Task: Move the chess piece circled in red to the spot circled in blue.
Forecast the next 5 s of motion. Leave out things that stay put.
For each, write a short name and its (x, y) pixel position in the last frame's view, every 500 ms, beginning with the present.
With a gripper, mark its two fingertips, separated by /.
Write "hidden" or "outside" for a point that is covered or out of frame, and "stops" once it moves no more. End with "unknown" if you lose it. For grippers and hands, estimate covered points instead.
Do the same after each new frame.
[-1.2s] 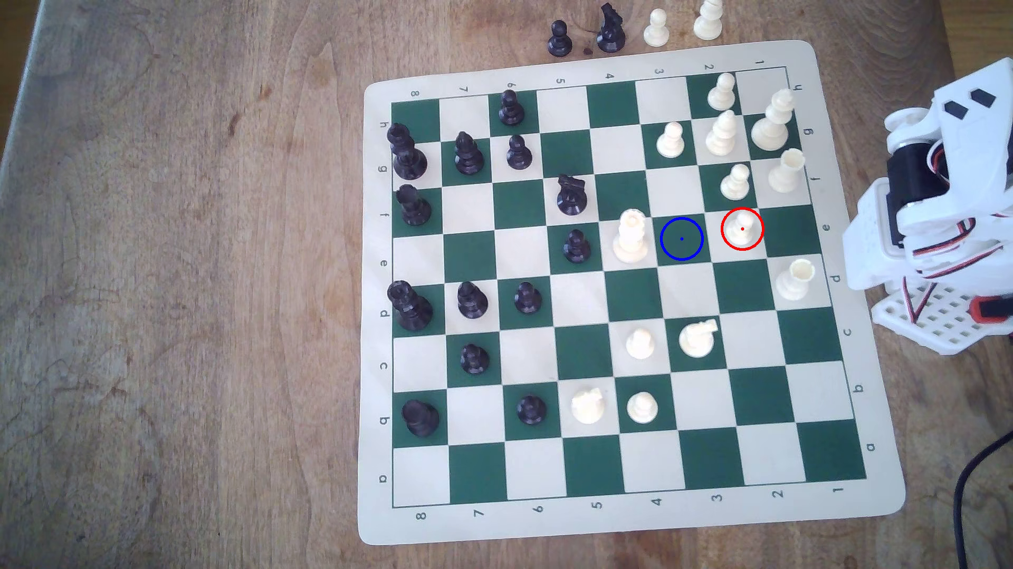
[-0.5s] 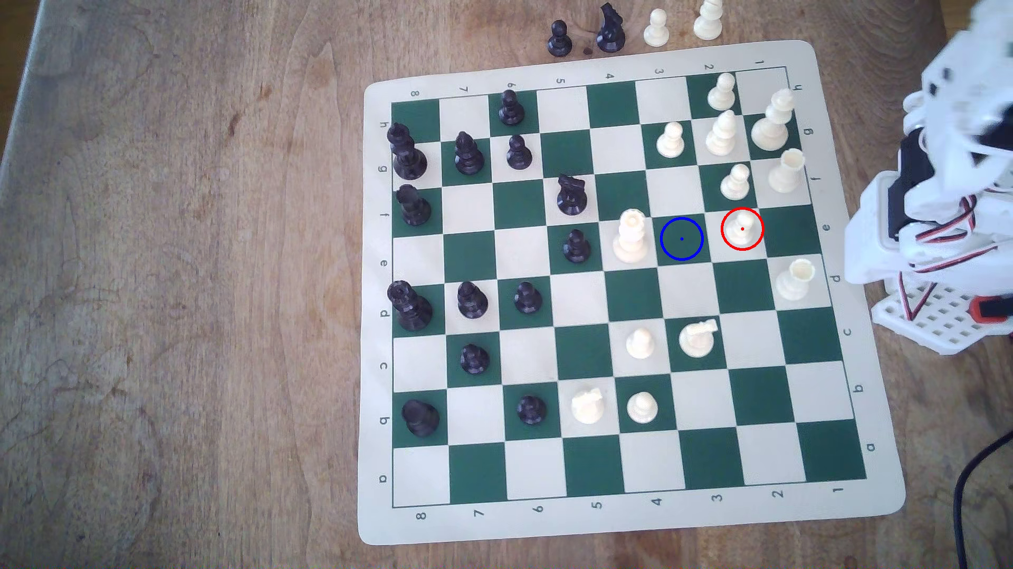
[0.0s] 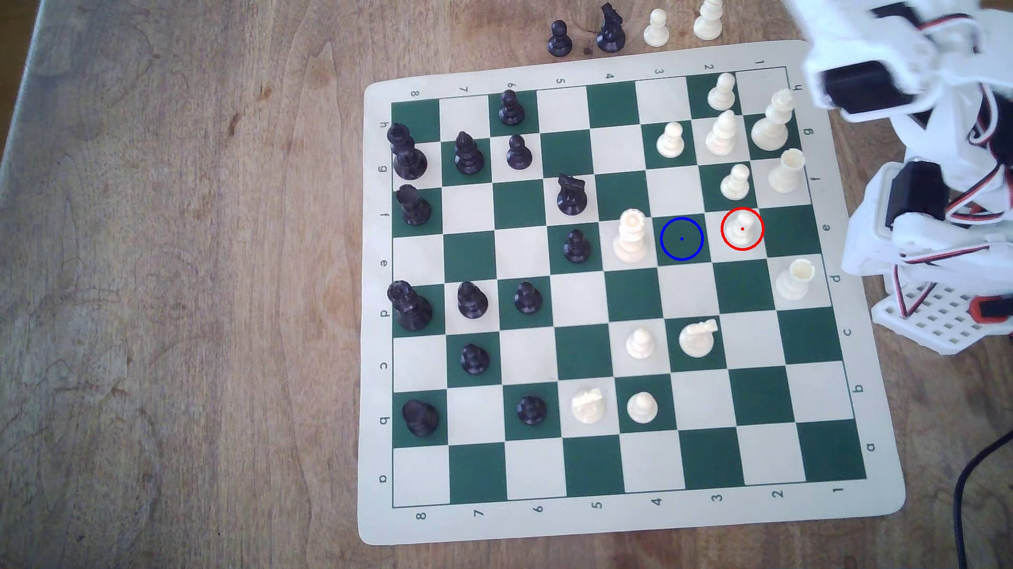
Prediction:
white pawn: (741, 229) (741, 229) (741, 229) (741, 229) (741, 229) (741, 229) (741, 229) (743, 226) (752, 210) (706, 212) (674, 226)
gripper: outside (711, 55)/(711, 54) (771, 159)/(779, 147) (765, 205)/(780, 178) (760, 223)/(772, 199) (741, 233)/(750, 214) (734, 237)/(742, 219) (732, 235)/(735, 227) (754, 219)/(757, 211) (693, 236)/(695, 228) (669, 234)/(671, 226)

